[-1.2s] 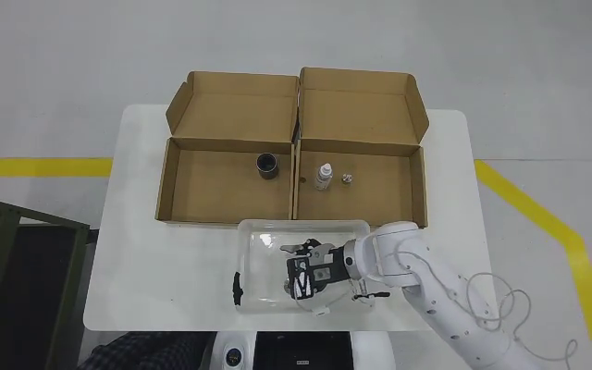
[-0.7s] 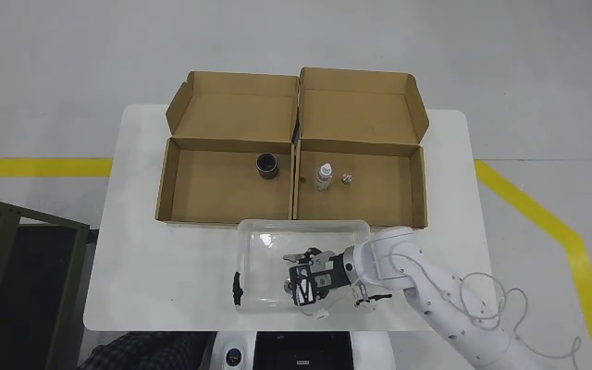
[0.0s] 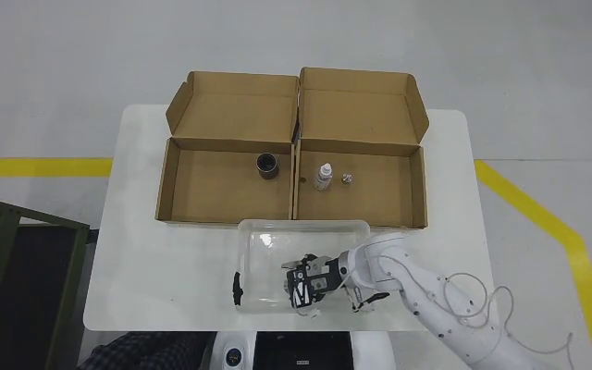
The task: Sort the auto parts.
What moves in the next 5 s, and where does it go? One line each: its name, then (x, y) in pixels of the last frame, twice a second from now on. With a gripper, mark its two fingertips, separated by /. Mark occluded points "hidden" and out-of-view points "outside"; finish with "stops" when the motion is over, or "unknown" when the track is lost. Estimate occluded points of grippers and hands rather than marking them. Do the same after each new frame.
silver metal cylindrical part: (292, 286) (285, 273) (278, 261) (274, 247) (278, 227) (283, 207) (284, 204) (275, 199) (266, 194) (260, 188) (259, 189)
robot's right gripper: (291, 300)/(285, 263) (286, 288)/(283, 270) (278, 275)/(276, 257) (265, 257)/(265, 236) (263, 231)/(266, 207) (273, 217)/(279, 192) (275, 214)/(280, 190) (267, 207)/(271, 186) (256, 203)/(258, 184) (252, 195)/(254, 178) (252, 198)/(253, 182)

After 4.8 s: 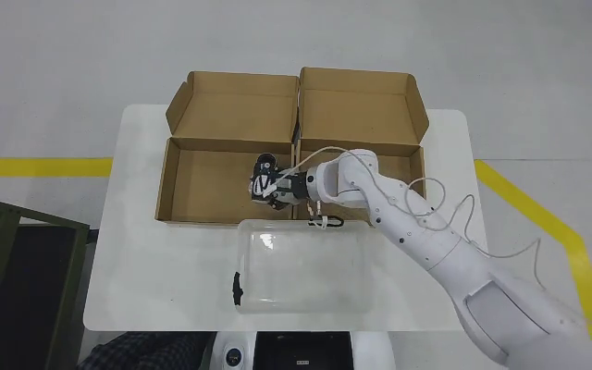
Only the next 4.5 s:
robot's right gripper: (253, 198)/(254, 181) (254, 199)/(255, 183) (257, 202)/(258, 186) (258, 203)/(258, 187) (255, 204)/(255, 186) (239, 197)/(240, 172) (250, 193)/(255, 161) (300, 187)/(326, 132) (342, 194)/(384, 135) (378, 203)/(428, 154)

